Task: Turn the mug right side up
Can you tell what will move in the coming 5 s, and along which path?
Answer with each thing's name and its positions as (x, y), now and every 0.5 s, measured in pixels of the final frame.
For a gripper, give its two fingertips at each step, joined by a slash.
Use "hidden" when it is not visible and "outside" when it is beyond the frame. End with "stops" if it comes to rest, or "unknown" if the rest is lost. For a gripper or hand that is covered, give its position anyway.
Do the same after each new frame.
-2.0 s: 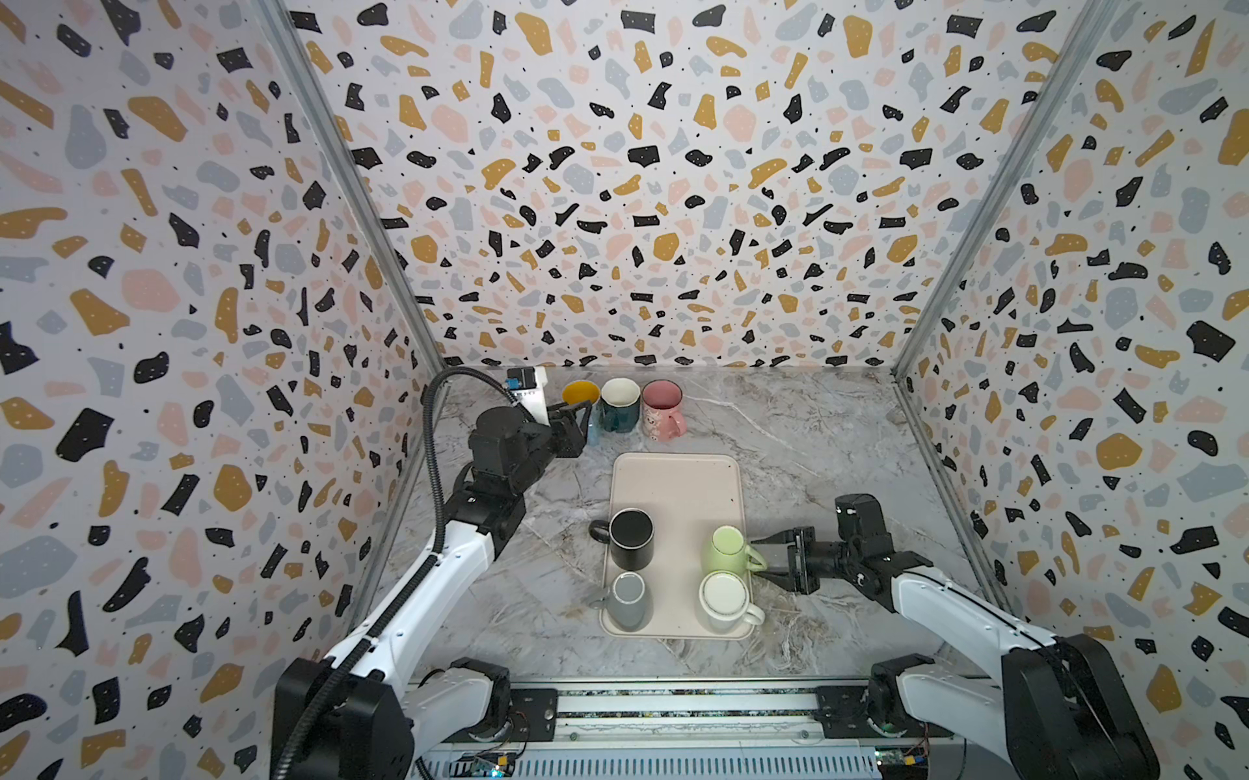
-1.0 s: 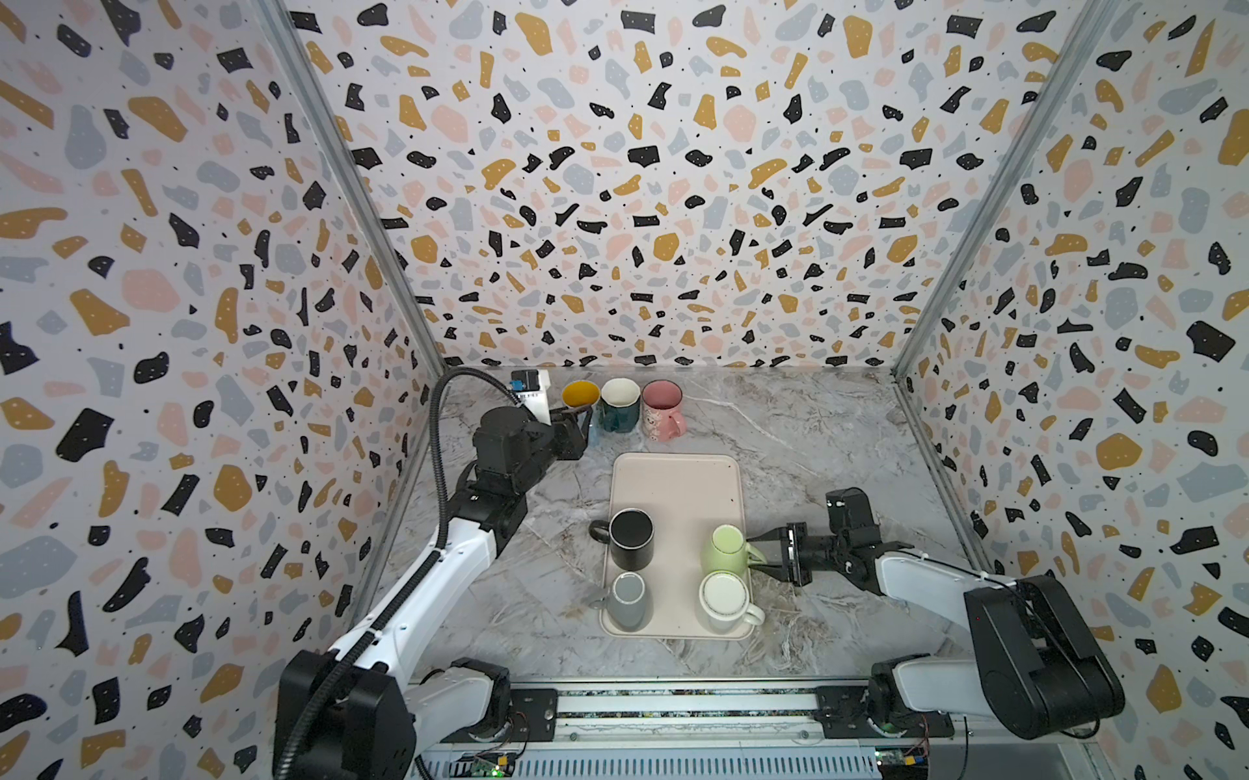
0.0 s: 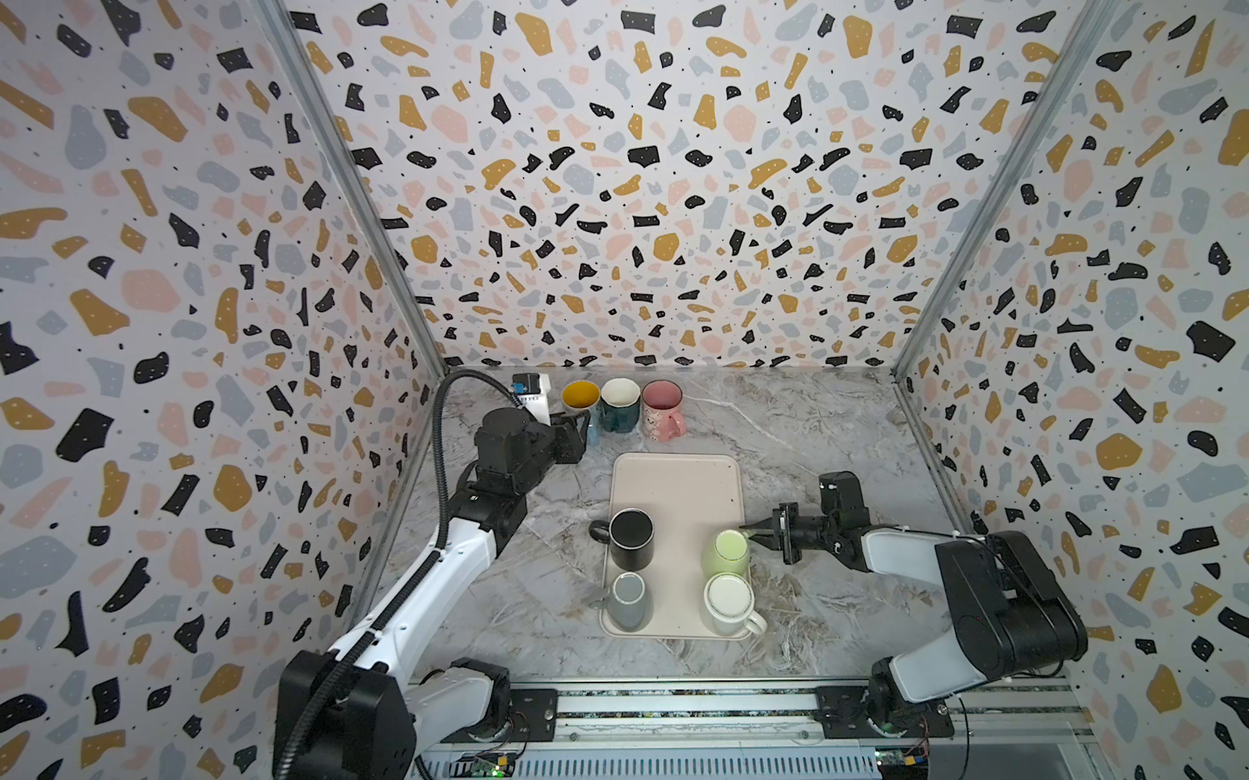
light green mug: (726, 554) (730, 532) (736, 494) (709, 468) (680, 448) (688, 437) stops
robot's left gripper: (566, 415)/(587, 413) (564, 415)/(585, 414) (566, 416)/(587, 415) (572, 402)/(592, 401) (583, 376)/(603, 378) (614, 400)/(630, 406) (644, 431)/(659, 441) (653, 447)/(667, 457) (655, 446)/(668, 456) (660, 442)/(674, 451) (665, 444)/(675, 450)
robot's right gripper: (742, 529)/(742, 535) (735, 502)/(735, 507) (733, 456)/(732, 460) (712, 412)/(713, 415) (648, 450)/(649, 448) (652, 471)/(654, 467) stops

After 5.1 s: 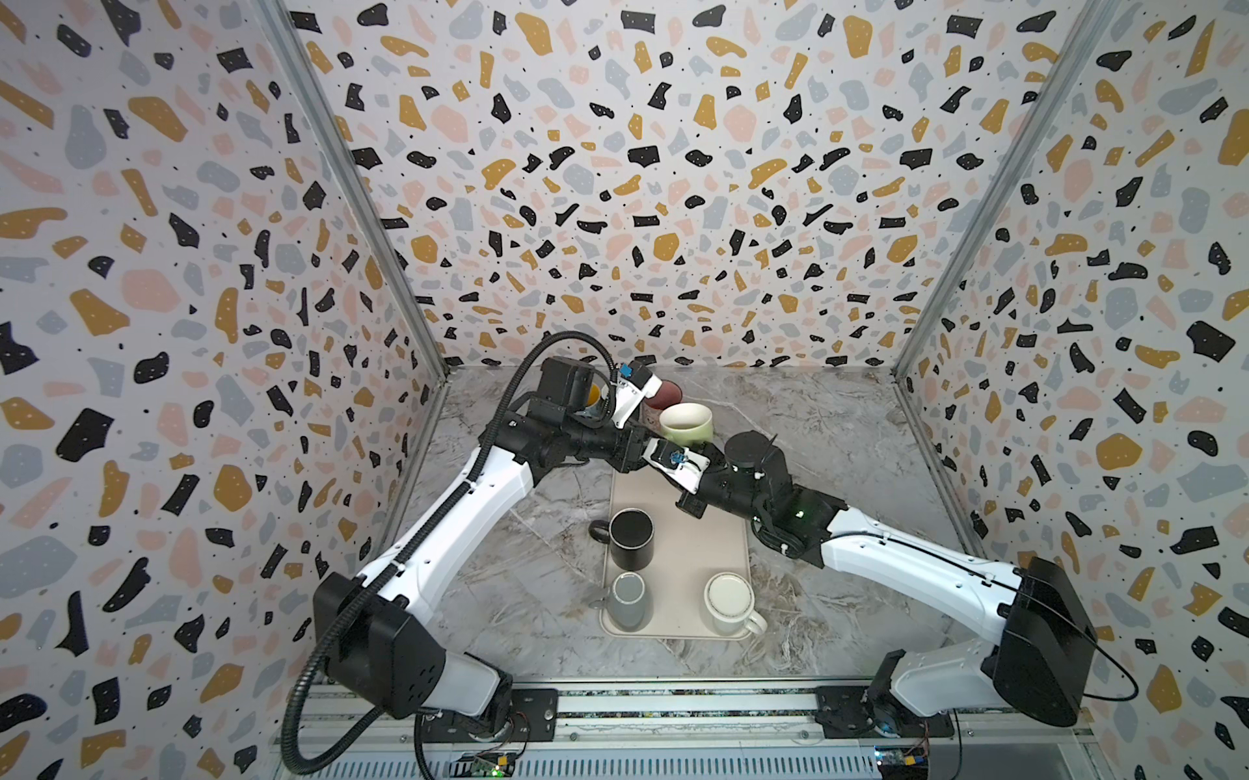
light green mug: (687, 427) (697, 428) (695, 439) (693, 436) (707, 416) (714, 408) (713, 403) (711, 406) stops
robot's left gripper: (667, 446)/(674, 451) (673, 450)/(676, 452) (670, 442)/(673, 444) (678, 429)/(682, 430) (700, 427)/(704, 428) (708, 415)/(712, 416) (711, 406)/(715, 407) (706, 414)/(710, 415) stops
robot's right gripper: (650, 464)/(652, 460) (657, 466)/(658, 463) (666, 451)/(672, 441) (696, 433)/(703, 426) (741, 421)/(747, 416) (750, 423)/(754, 420) (759, 422)/(761, 420) stops

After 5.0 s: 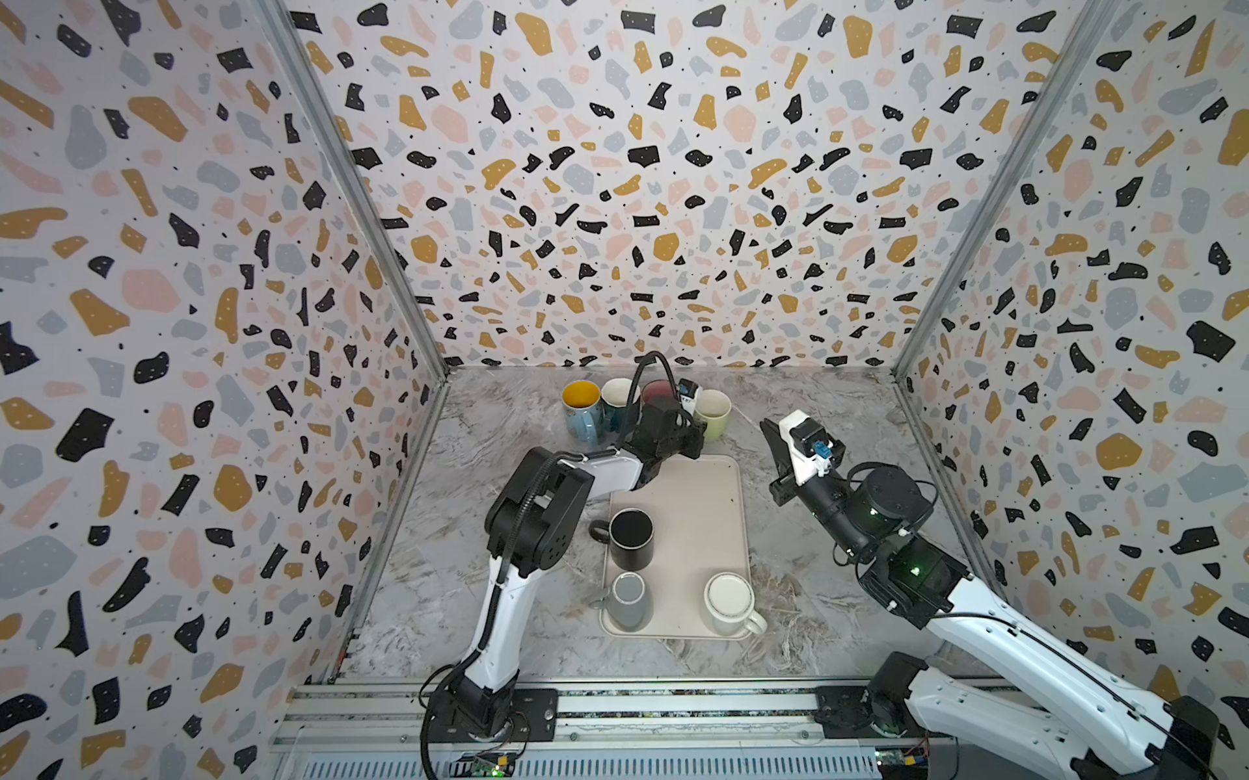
robot's left gripper: (700, 423)/(707, 425) (697, 414)/(706, 418) (695, 396)/(706, 401) (601, 374)/(624, 373) (576, 464)/(589, 447) (580, 506)/(585, 483) (585, 539)/(588, 512) (597, 538)/(601, 511) (605, 536)/(608, 514) (608, 532)/(610, 517) (613, 525)/(614, 517)
robot's right gripper: (762, 423)/(765, 421) (760, 425)/(762, 424) (744, 432)/(751, 427) (716, 445)/(728, 436) (707, 453)/(720, 442) (707, 452)/(722, 441) (702, 456)/(718, 443) stops

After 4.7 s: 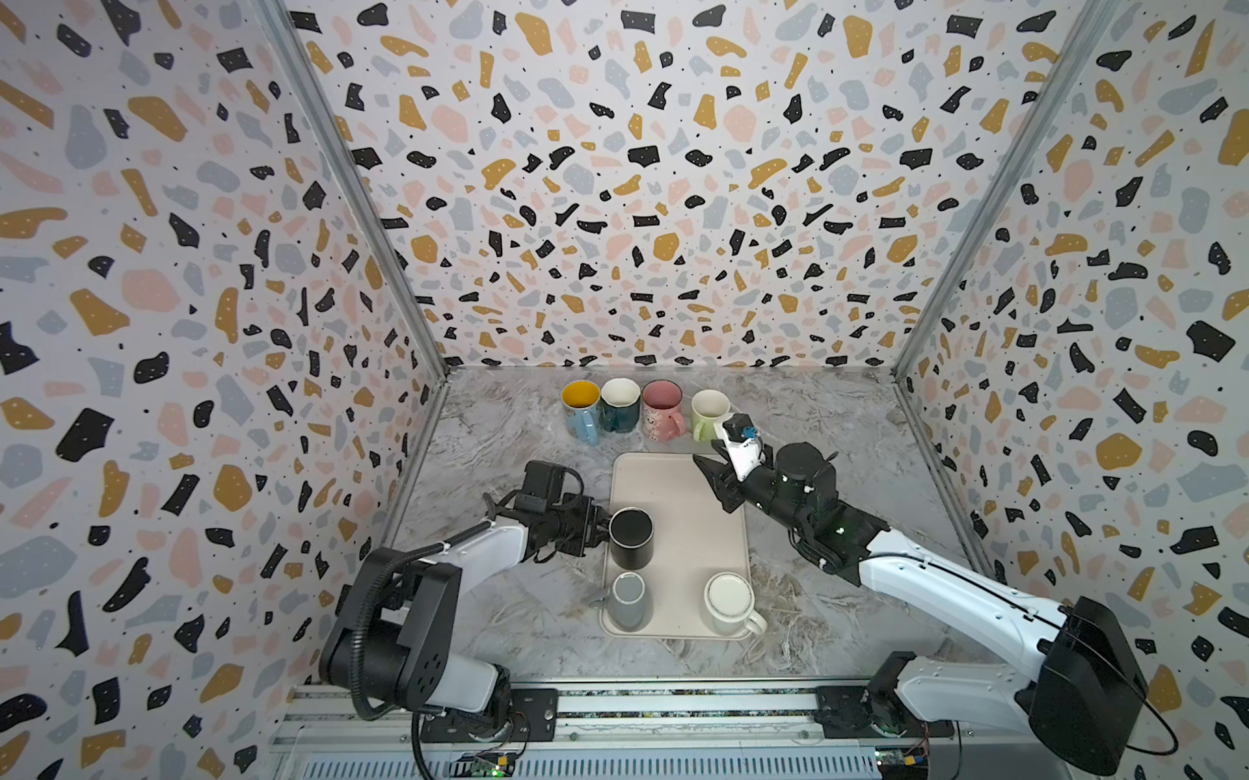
black mug: (628, 538) (632, 536) (636, 500) (637, 470) (640, 460) (645, 469) (646, 469) (648, 464) (659, 456) stops
robot's left gripper: (609, 532)/(611, 518) (614, 523)/(615, 515) (619, 481)/(621, 474) (627, 447)/(631, 443) (638, 434)/(644, 435) (644, 455)/(650, 458) (642, 452)/(649, 456) (657, 466)/(664, 470) (682, 452)/(688, 456) (691, 449)/(696, 453) (693, 449)/(697, 453)
robot's right gripper: (696, 456)/(712, 443) (696, 456)/(713, 443) (699, 453)/(716, 441) (700, 455)/(717, 443) (702, 450)/(719, 438) (699, 445)/(715, 432) (682, 423)/(691, 415) (681, 434)/(686, 430) (681, 447)/(686, 444) (689, 431)/(699, 429) (684, 447)/(692, 446)

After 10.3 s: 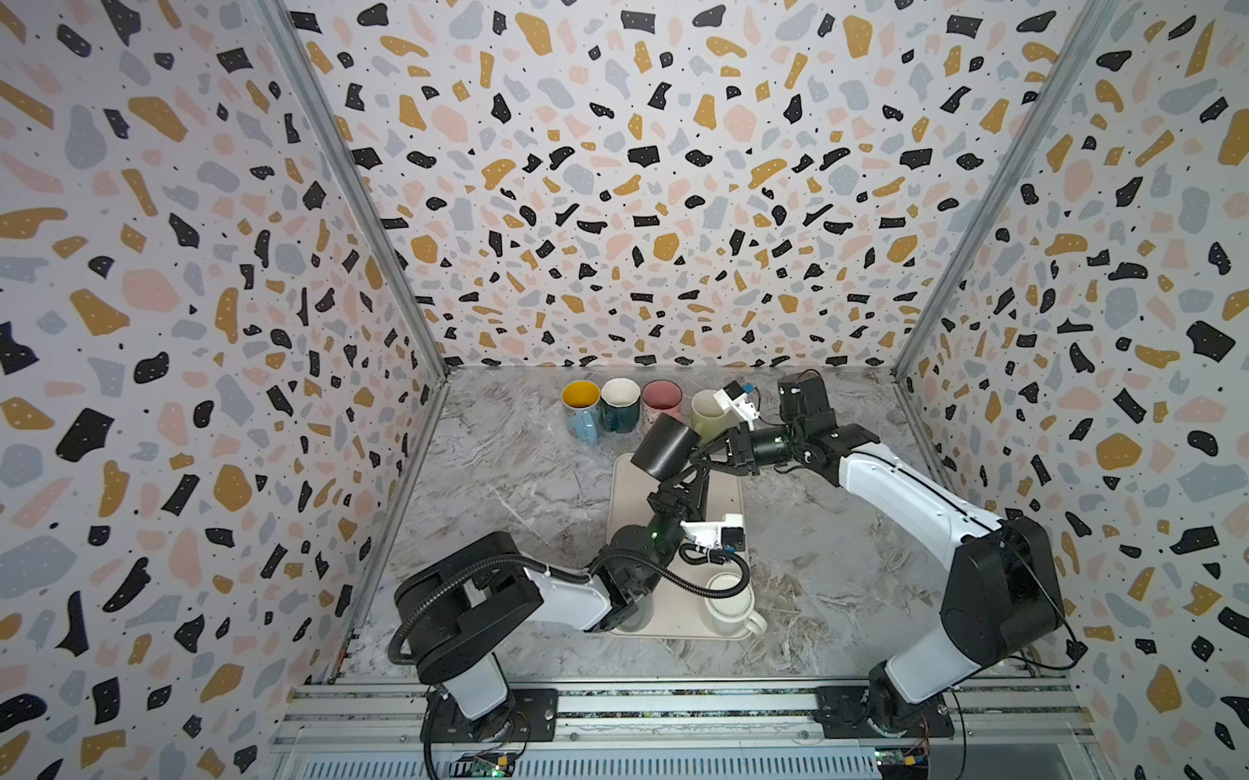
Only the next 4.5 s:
black mug: (667, 448) (675, 441) (689, 425) (719, 419) (749, 414) (771, 416) (762, 416) (752, 417) stops
robot's left gripper: (703, 465)/(707, 475) (704, 460)/(709, 471) (704, 451)/(709, 462) (670, 411)/(681, 420) (574, 348)/(599, 350) (550, 342)/(575, 341) (550, 356)/(570, 352) stops
robot's right gripper: (691, 458)/(693, 460) (699, 451)/(701, 454) (712, 438)/(714, 440) (744, 425)/(747, 428) (760, 425)/(765, 427) (779, 427)/(785, 428) (766, 433)/(772, 434) (755, 429)/(761, 428) stops

